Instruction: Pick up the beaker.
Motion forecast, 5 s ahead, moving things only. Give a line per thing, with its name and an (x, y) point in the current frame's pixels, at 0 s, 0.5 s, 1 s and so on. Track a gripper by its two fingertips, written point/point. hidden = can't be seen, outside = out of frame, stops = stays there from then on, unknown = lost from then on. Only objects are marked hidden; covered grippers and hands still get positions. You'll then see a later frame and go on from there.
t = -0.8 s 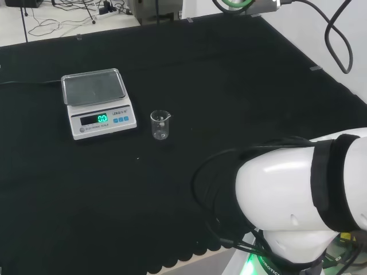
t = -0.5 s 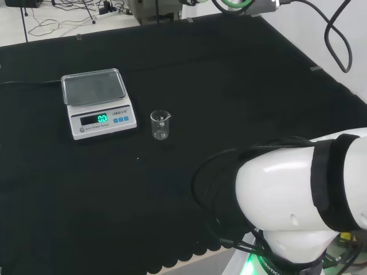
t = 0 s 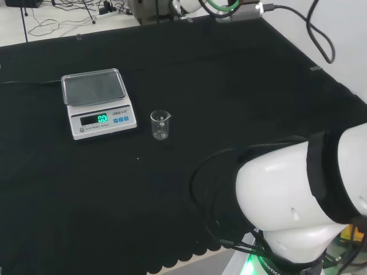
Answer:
robot gripper: (178, 13)/(220, 18) (166, 28)/(205, 34) (154, 43)/(191, 51) (148, 61)/(183, 67) (147, 76)/(179, 80) (146, 90)/(176, 92) (147, 100)/(176, 103) (147, 109)/(175, 111) (144, 116)/(172, 115) (144, 122)/(171, 119) (145, 127)/(171, 121)

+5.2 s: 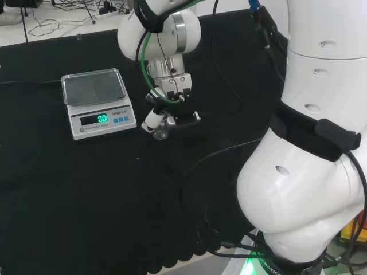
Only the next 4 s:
small glass beaker: (161, 125) (161, 125) (161, 125) (161, 124) (159, 120) (158, 113) (153, 99) (148, 84) (146, 72)
robot gripper: (146, 128)/(170, 121) (149, 131)/(169, 122) (152, 132)/(168, 123) (156, 132)/(167, 124) (154, 127)/(165, 122) (154, 119)/(165, 111) (150, 105)/(161, 90) (145, 90)/(158, 74) (144, 78)/(158, 63)

